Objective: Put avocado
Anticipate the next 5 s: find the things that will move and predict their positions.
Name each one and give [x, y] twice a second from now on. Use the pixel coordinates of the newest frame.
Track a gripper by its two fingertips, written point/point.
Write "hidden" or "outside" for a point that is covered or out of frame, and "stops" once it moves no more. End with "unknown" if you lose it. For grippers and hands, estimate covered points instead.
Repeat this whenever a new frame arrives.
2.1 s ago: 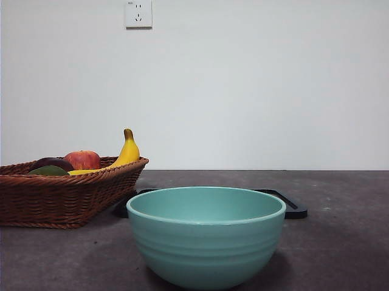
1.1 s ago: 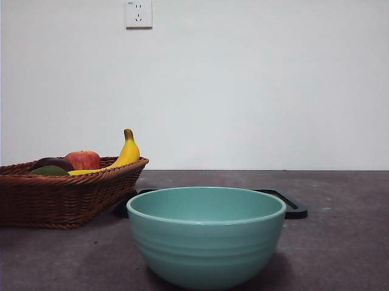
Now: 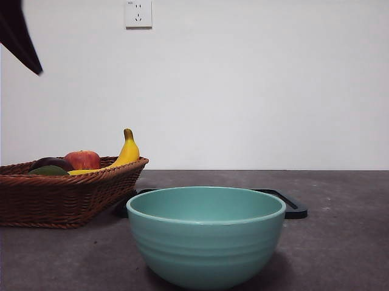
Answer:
green avocado: [49, 180] [49, 180] [45, 179] [57, 140] [121, 107] [188, 189] [198, 223] [206, 228] stops
left gripper: [40, 74]/[0, 88] [69, 150]/[16, 157] [67, 189]/[22, 191] [82, 146]/[45, 150] [156, 105]/[109, 115] [228, 194]/[178, 197] [239, 225]/[190, 220] [214, 150]/[169, 157] [131, 35]/[97, 69] [70, 10]/[42, 65] [54, 15]/[30, 76]
right gripper: outside outside outside outside outside outside outside outside outside [298, 80]/[334, 115] [246, 156]/[276, 173]

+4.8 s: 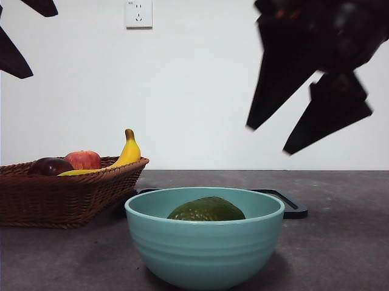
green avocado: [206, 228] [206, 228] [208, 225] [202, 156] [205, 175] [205, 181] stops
teal bowl: [204, 236] [204, 236] [207, 233] [200, 162] [204, 178] [205, 184] stops
left gripper: [54, 15]/[30, 76] [54, 15]/[30, 76] [54, 15]/[30, 76] [54, 15]/[30, 76] [54, 15]/[30, 76] [54, 15]/[30, 76] [54, 15]/[30, 76] [54, 15]/[30, 76] [51, 23]/[33, 68] [45, 44]/[40, 51] outside
right gripper: [250, 128]/[287, 152] [239, 203]/[258, 207] [240, 209]/[249, 207] [231, 147]/[237, 146] [232, 167]/[237, 166] [234, 139]/[246, 141] [285, 51]/[295, 53] [324, 9]/[334, 21] [332, 21]/[343, 39] [335, 26]/[341, 33] [335, 26]/[341, 33]

